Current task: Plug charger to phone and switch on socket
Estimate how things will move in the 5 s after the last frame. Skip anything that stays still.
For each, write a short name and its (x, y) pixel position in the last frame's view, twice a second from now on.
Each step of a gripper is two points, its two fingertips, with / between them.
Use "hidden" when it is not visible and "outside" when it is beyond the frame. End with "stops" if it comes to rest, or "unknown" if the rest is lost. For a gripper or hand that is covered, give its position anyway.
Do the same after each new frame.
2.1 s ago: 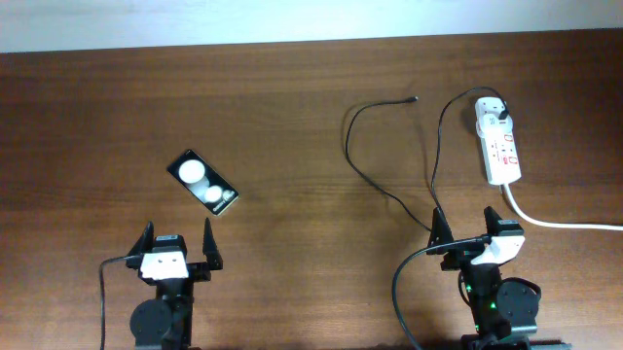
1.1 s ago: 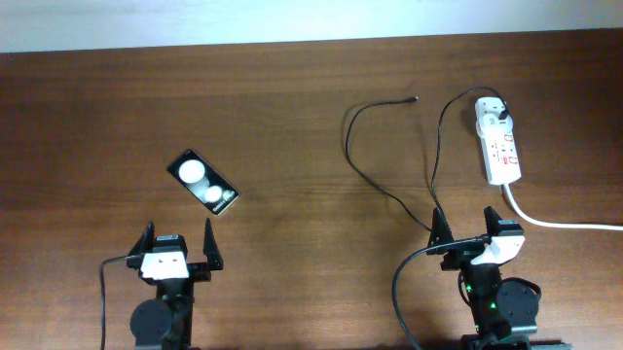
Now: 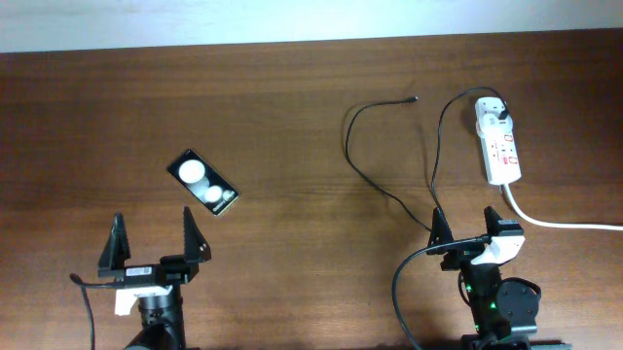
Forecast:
robot's left gripper: (120, 213)/(184, 207) (97, 214)/(168, 207) (87, 162)/(161, 156) (107, 147)/(175, 144) (157, 148)/(210, 145) (186, 180)/(233, 177) (169, 191)/(213, 169) (168, 182)/(208, 155) (183, 194)/(218, 166) (186, 194)/(218, 165) (190, 197)/(221, 169)

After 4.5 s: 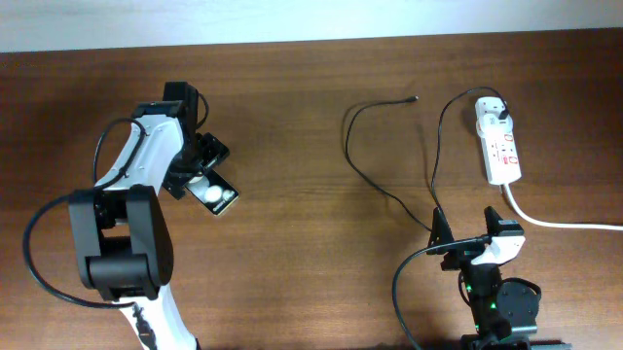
black Galaxy phone: (202, 182) (202, 182) (202, 182) (205, 181) (204, 181) (204, 181) (203, 177) (195, 163) (175, 162) (163, 188) (155, 218)
robot's left gripper: (186, 194)/(218, 165) (190, 197)/(221, 169) (190, 197)/(221, 169) (194, 194)/(221, 169) (195, 191)/(220, 171) (188, 194)/(222, 170) (196, 191)/(221, 173) (187, 170)/(213, 151) (160, 170)/(191, 146) (147, 196)/(183, 172) (132, 236)/(171, 210)

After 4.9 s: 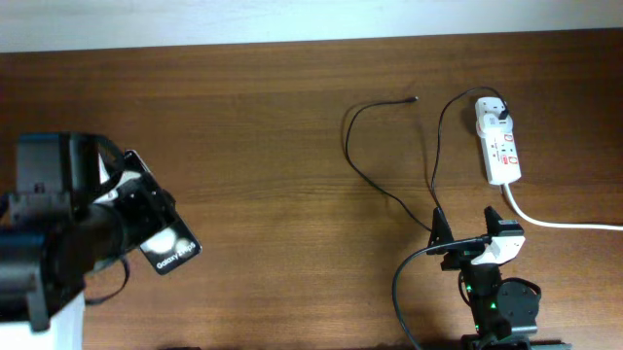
black Galaxy phone: (149, 213) (178, 236) (201, 243) (221, 240) (250, 232) (260, 223) (270, 213) stops
robot's left gripper: (131, 227)/(170, 201) (170, 246)/(203, 223) (189, 253)/(220, 231) (212, 249)/(239, 227) (240, 242)/(261, 218) (256, 220)/(272, 196) (263, 222)/(277, 197) stops
robot's right gripper: (438, 209)/(486, 208) (438, 209)/(486, 208) (438, 209)/(486, 208) (438, 209)/(486, 208) (438, 209)/(486, 208) (438, 209)/(486, 208) (438, 209)/(486, 208) (438, 209)/(486, 208) (403, 229)/(431, 217) (399, 235)/(413, 228) (401, 234)/(426, 241)

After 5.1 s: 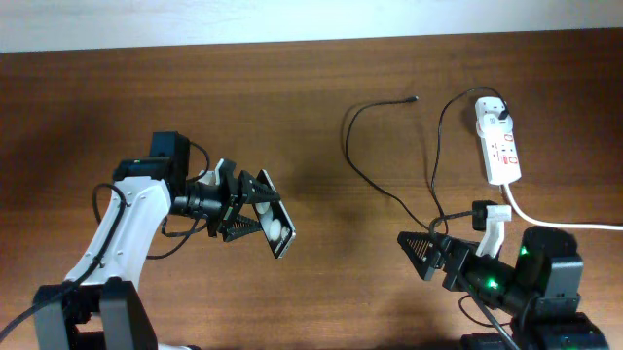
black Galaxy phone: (271, 214) (271, 205) (271, 205) (271, 205) (270, 206) (269, 208) (269, 212) (272, 212) (275, 208) (271, 225) (252, 236)
robot's left gripper: (265, 224)/(278, 198) (266, 217)/(277, 187) (266, 217)/(276, 186) (266, 217)/(276, 186) (266, 217)/(276, 186) (264, 223)/(278, 180) (252, 209)/(261, 171) (166, 258)/(209, 233) (226, 252)/(242, 222) (244, 257)/(242, 212) (246, 250)/(240, 215)
robot's right gripper: (401, 236)/(430, 242) (399, 226)/(431, 217) (292, 224)/(328, 216) (271, 214)/(288, 212) (275, 211)/(281, 210) (277, 215)/(279, 215) (276, 218)/(276, 218) (275, 222)/(276, 222) (289, 209)/(289, 209) (287, 224)/(287, 225) (261, 238)/(261, 239)

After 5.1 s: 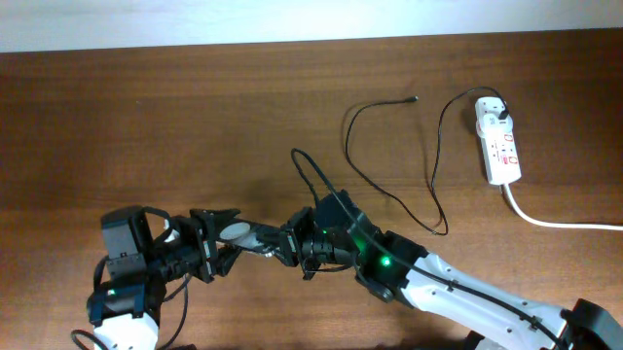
black Galaxy phone: (248, 237) (244, 234) (238, 233) (230, 243) (251, 235) (276, 207) (279, 205) (279, 192) (277, 166) (285, 188) (284, 201)
robot's left gripper: (245, 243)/(239, 212) (242, 228)/(241, 224) (234, 224)/(234, 224) (228, 244)/(228, 243) (245, 233)/(245, 233) (280, 191)/(280, 190) (282, 195)/(282, 195) (283, 196)/(283, 196) (280, 160)/(280, 160) (289, 186)/(289, 186) (287, 192)/(287, 191)
robot's right gripper: (259, 240)/(260, 240) (253, 235)/(253, 235) (254, 233)/(259, 253) (312, 268)/(326, 286) (329, 274)/(346, 290) (342, 265)/(375, 293) (353, 242)/(393, 269) (353, 242)/(393, 268) (352, 240)/(392, 267) (349, 237)/(391, 261) (381, 151)/(421, 180)

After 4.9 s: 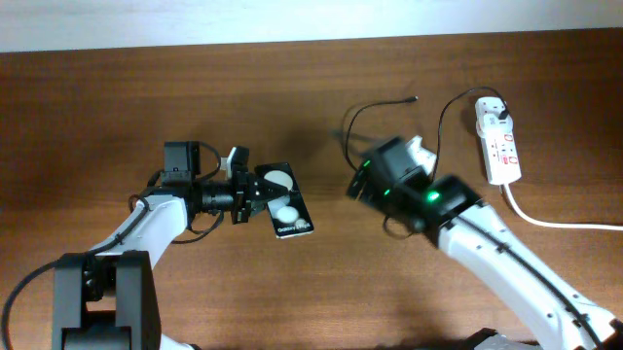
black Galaxy phone: (284, 200) (283, 202) (283, 202) (283, 202) (283, 202) (283, 202) (283, 202) (282, 202) (281, 203) (281, 203) (283, 185)
black charger cable: (424, 159) (424, 159) (426, 161) (427, 163) (437, 172) (449, 187) (449, 187) (451, 188) (453, 191) (456, 207) (427, 222)
robot's left gripper: (287, 192)/(287, 191) (287, 194)/(287, 194) (286, 195)/(287, 194) (286, 195)/(287, 194) (286, 195)/(286, 194) (286, 195)/(286, 194) (286, 195)/(286, 194) (286, 194)/(286, 194) (285, 196)/(285, 196) (285, 196)/(285, 196) (288, 176)/(288, 176)
robot's right gripper: (361, 177)/(404, 201) (366, 118)/(401, 146) (369, 83)/(392, 112) (378, 99)/(382, 107) (365, 152)/(365, 152) (354, 168)/(377, 171) (367, 166)/(380, 170) (376, 170)/(377, 170) (370, 171)/(370, 171) (386, 209)/(387, 209) (325, 257)/(325, 257)

